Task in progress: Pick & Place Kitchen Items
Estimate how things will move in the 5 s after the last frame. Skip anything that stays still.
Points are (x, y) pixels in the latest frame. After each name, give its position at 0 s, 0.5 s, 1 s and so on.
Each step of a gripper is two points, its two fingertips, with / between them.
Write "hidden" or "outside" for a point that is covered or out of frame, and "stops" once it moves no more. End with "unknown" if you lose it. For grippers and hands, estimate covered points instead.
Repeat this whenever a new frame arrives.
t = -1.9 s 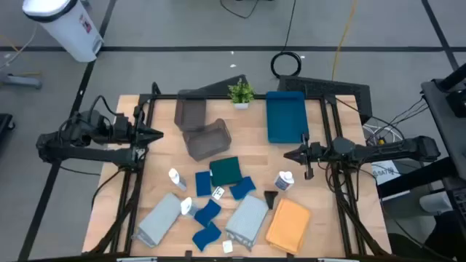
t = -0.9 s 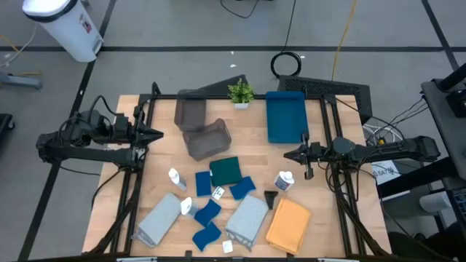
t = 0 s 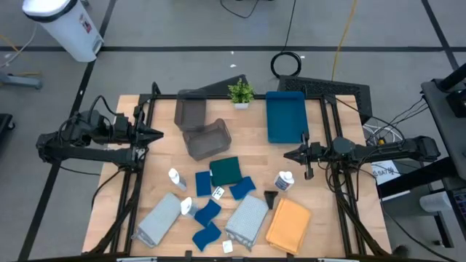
robot's left gripper: (166, 133)/(166, 135) (166, 133)/(166, 135) (166, 133)/(166, 135) (166, 133)/(166, 135) (166, 133)/(166, 135) (176, 145)/(176, 147) (166, 139)/(166, 141) (178, 142)/(178, 144) (185, 143)/(185, 145) (185, 137)/(186, 138) (183, 129)/(183, 131)

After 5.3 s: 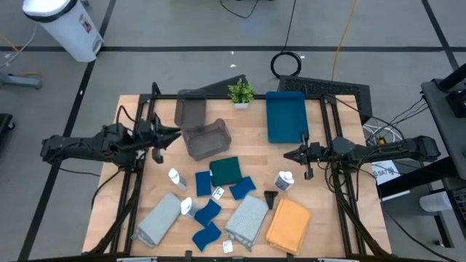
white bottle with blue label: (178, 179) (178, 179) (178, 179) (178, 179) (179, 179) (181, 175) (183, 170) (189, 165) (199, 151) (206, 131) (199, 114)
robot's left gripper: (182, 129)/(182, 134) (183, 158)/(180, 171) (177, 170)/(176, 180) (176, 168)/(177, 177) (178, 169)/(178, 177) (179, 166)/(179, 172) (178, 159)/(180, 164) (181, 154)/(183, 159) (194, 145)/(195, 151) (193, 121)/(196, 127) (179, 94)/(183, 99)

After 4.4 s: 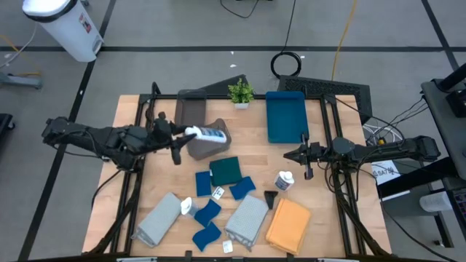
white bottle with blue label: (207, 135) (200, 117) (194, 100) (188, 82) (187, 83) (188, 90) stops
robot's left gripper: (194, 126)/(196, 131) (182, 99)/(186, 104) (170, 77)/(175, 81) (177, 73)/(182, 76) (181, 74)/(186, 76) (181, 79)/(186, 81) (182, 85)/(187, 86) (182, 84)/(189, 86) (180, 82)/(188, 85) (179, 77)/(187, 81) (179, 79)/(185, 84)

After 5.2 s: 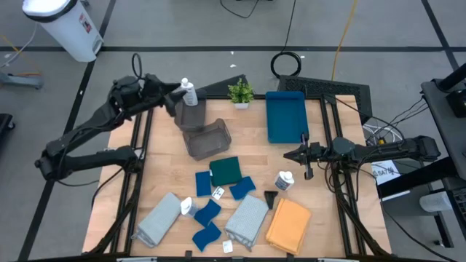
robot's left gripper: (182, 85)/(187, 91) (195, 131)/(190, 141) (192, 166)/(183, 176) (189, 192)/(183, 203) (188, 198)/(183, 209) (189, 195)/(184, 206) (187, 197)/(183, 208) (188, 198)/(183, 209) (188, 197)/(184, 209) (190, 199)/(186, 211) (189, 202)/(187, 208)

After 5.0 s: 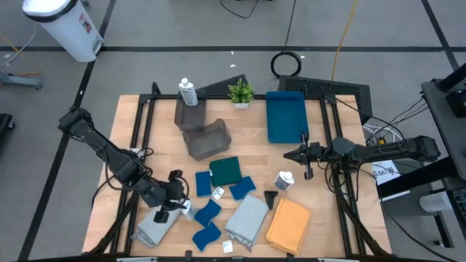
white bottle with blue label: (189, 210) (187, 208) (189, 203) (196, 197) (204, 186) (210, 166) (210, 141) (204, 117) (197, 106) (194, 101) (191, 96)
robot's left gripper: (189, 202)/(187, 208) (188, 198)/(187, 205) (190, 193)/(189, 200) (196, 187)/(195, 194) (202, 177)/(202, 184) (207, 152)/(209, 159) (207, 130)/(210, 135) (198, 106)/(203, 110) (192, 91)/(197, 94) (186, 84)/(191, 87) (182, 85)/(187, 88)

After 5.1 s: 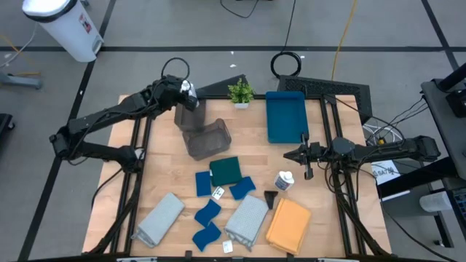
robot's left gripper: (182, 87)/(187, 89) (180, 87)/(186, 89) (183, 90)/(188, 92) (183, 90)/(187, 92) (184, 92)/(189, 93) (184, 91)/(189, 93) (184, 91)/(189, 93) (182, 90)/(191, 94) (182, 88)/(192, 92) (177, 81)/(187, 85) (160, 77)/(170, 83)

